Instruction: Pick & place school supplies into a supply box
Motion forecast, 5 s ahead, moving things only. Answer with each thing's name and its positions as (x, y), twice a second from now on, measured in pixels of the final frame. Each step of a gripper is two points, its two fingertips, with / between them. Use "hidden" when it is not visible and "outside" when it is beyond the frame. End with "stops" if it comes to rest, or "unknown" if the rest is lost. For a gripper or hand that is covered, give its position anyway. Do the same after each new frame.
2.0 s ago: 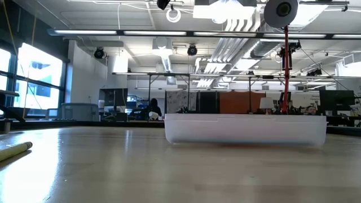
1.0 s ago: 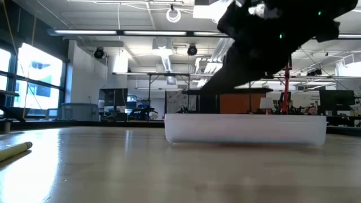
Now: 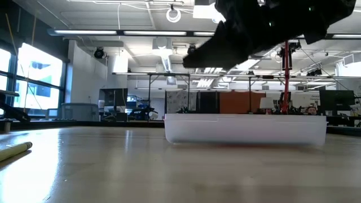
yellow pencil: (11, 152) (11, 152) (11, 152) (11, 152) (9, 153) (10, 154) (49, 139) (113, 113) (177, 87) hidden hidden
robot's left gripper: outside outside (42, 79)/(35, 76) (58, 101)/(24, 95) (10, 164)/outside outside outside outside (186, 77)/(184, 78) (230, 115)/(230, 115) (230, 121)/(234, 121)
robot's right gripper: (183, 64)/(184, 67) (183, 49)/(183, 53) (185, 46)/(184, 51) (187, 51)/(186, 56) (188, 54)/(187, 60) (188, 55)/(187, 60) (188, 56)/(188, 61) (188, 55)/(187, 60) outside outside outside/(279, 6)

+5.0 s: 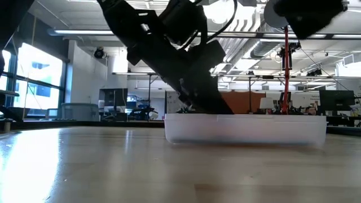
yellow highlighter: hidden hidden hidden hidden hidden hidden hidden (349, 127) (238, 111) hidden hidden
robot's left gripper: (230, 121)/(234, 121) (245, 102)/(251, 99) (247, 92)/(251, 84) (234, 23)/(236, 13) outside outside outside outside outside outside outside
robot's right gripper: outside/(279, 6) outside outside outside outside outside outside outside (210, 107)/(210, 107) (219, 124)/(219, 122) (205, 107)/(205, 104)

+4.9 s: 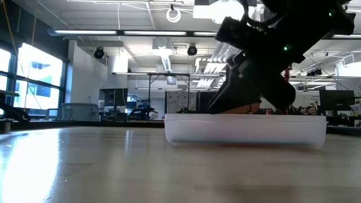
robot's left gripper: outside outside outside outside (21, 83)/outside (46, 88)/(20, 75) (44, 97)/(18, 88) outside outside outside outside
robot's right gripper: (211, 113)/(211, 110) (204, 57)/(203, 57) (204, 25)/(203, 30) (202, 25)/(201, 30) stops

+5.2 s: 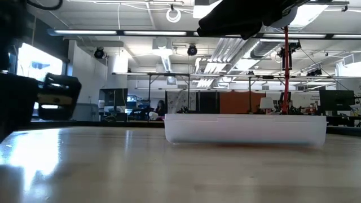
robot's left gripper: outside outside outside (116, 88)/(109, 88) (212, 89)/(211, 89) (223, 89)/(224, 87) (224, 70)/(225, 66) (123, 29)/(122, 28) outside outside outside
robot's right gripper: (201, 28)/(200, 32) (201, 28)/(201, 32) (201, 28)/(200, 32) (201, 28)/(200, 32) (201, 28)/(200, 32) (201, 30)/(200, 32) (204, 20)/(203, 26) outside outside stops

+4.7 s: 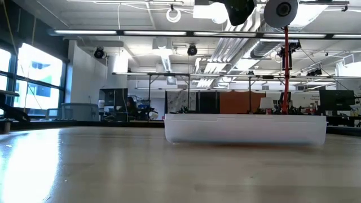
green-handled scissors: hidden hidden (11, 145) (39, 141) (67, 137) (71, 136) (69, 136) (72, 136) (73, 136) (67, 136) (66, 136)
robot's left gripper: outside outside outside (65, 103)/(62, 102) (129, 119)/(131, 121) (121, 132)/(122, 133) (129, 123)/(130, 123) (122, 125)/(121, 125) (127, 144)/(126, 146) (132, 123)/(131, 124) (123, 121)/(124, 123)

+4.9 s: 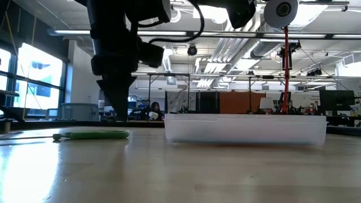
green-handled scissors: (65, 136) (70, 136) (75, 135) (93, 119) (165, 63) (223, 71) (241, 49) (252, 81) (262, 112) (271, 137) (271, 137)
translucent plastic supply box: (245, 129) (245, 129) (245, 129) (245, 129) (246, 129) (251, 129) (263, 129) stops
robot's left gripper: (124, 119)/(124, 121) (123, 135)/(123, 138) (127, 140)/(127, 143) (135, 121)/(135, 121) (223, 30)/(223, 29) (264, 55)/(265, 55) outside (287, 75)/(288, 75) (288, 80)/(291, 79) (272, 68)/(280, 64) (184, 29)/(186, 28)

